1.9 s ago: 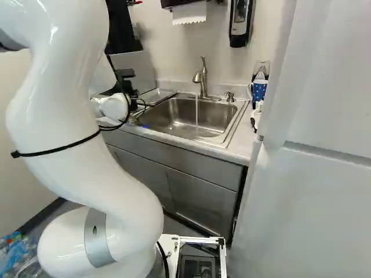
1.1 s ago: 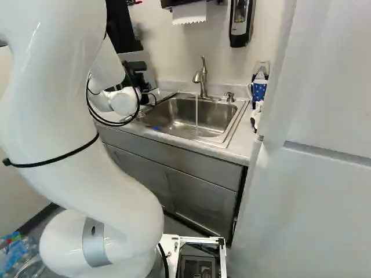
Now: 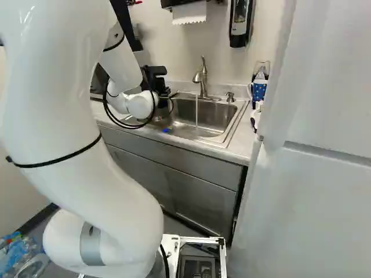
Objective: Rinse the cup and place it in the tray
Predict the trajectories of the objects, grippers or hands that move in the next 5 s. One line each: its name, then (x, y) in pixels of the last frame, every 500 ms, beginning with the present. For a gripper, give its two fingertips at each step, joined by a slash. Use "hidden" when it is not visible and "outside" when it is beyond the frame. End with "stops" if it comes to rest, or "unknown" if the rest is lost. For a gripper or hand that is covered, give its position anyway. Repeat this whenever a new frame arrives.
dark blue cup: (161, 97) (170, 98) (178, 101) (182, 106) (187, 105) (193, 104) stops
black robot gripper: (155, 90)/(169, 91) (163, 92)/(177, 93) (171, 94)/(186, 96) (175, 99)/(189, 100) (181, 99)/(195, 100) (187, 98)/(201, 100) stops

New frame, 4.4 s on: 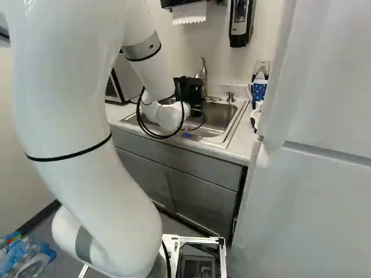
dark blue cup: (196, 104) (196, 104) (196, 104) (196, 104) (196, 104) (196, 104) (195, 104) (189, 105) (181, 105) (174, 101) (171, 97)
black robot gripper: (190, 98)/(203, 100) (190, 98)/(203, 100) (190, 98)/(203, 100) (190, 98)/(203, 100) (190, 98)/(203, 100) (190, 98)/(203, 100) (189, 98)/(203, 100) (182, 98)/(197, 100) (174, 98)/(188, 100) (167, 94)/(182, 96) (164, 90)/(179, 92)

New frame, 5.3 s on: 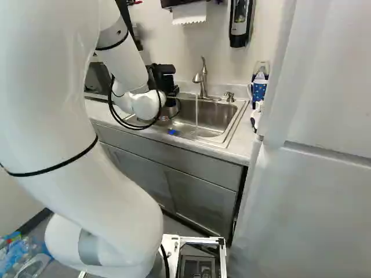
dark blue cup: (169, 94) (168, 94) (166, 93) (165, 92) (164, 91) (164, 91) (164, 90) (164, 90) (163, 90) stops
black robot gripper: (163, 88)/(177, 89) (162, 87)/(176, 89) (161, 86)/(174, 90) (161, 84)/(173, 90) (162, 83)/(172, 91) (163, 83)/(172, 93) (165, 82)/(171, 94) (167, 83)/(170, 96) (168, 84)/(167, 96) (170, 84)/(165, 97) (170, 85)/(164, 97)

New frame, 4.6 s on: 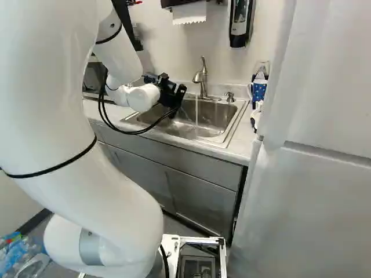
black robot gripper: (170, 85)/(164, 97) (170, 85)/(164, 97) (170, 85)/(164, 97) (168, 84)/(166, 97) (167, 83)/(169, 96) (165, 82)/(171, 95) (163, 82)/(172, 93) (161, 83)/(173, 91) (160, 84)/(173, 89) (159, 85)/(173, 88) (159, 86)/(173, 86)

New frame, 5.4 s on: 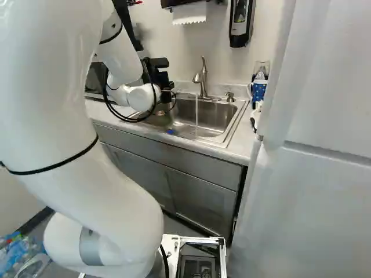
dark blue cup: (165, 91) (161, 89) (157, 87) (155, 86) stops
black robot gripper: (158, 85)/(172, 85) (155, 83)/(169, 83) (150, 82)/(164, 82) (148, 82)/(161, 82) (147, 84)/(160, 85) (146, 85)/(160, 85) (145, 86)/(162, 86) (143, 85)/(165, 85) (141, 81)/(165, 80) (140, 77)/(164, 77) (142, 73)/(165, 73)

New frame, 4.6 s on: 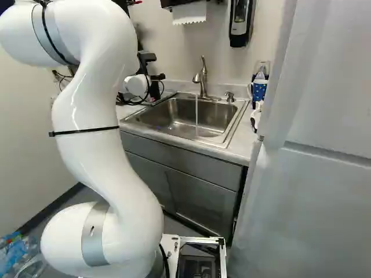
black robot gripper: (140, 76)/(163, 76) (142, 72)/(166, 72) (145, 68)/(169, 67) (150, 62)/(174, 62) (155, 57)/(178, 57) (161, 53)/(185, 53) (169, 50)/(193, 50) (177, 46)/(200, 47) (181, 46)/(204, 47) (182, 48)/(204, 49) (183, 51)/(205, 52)

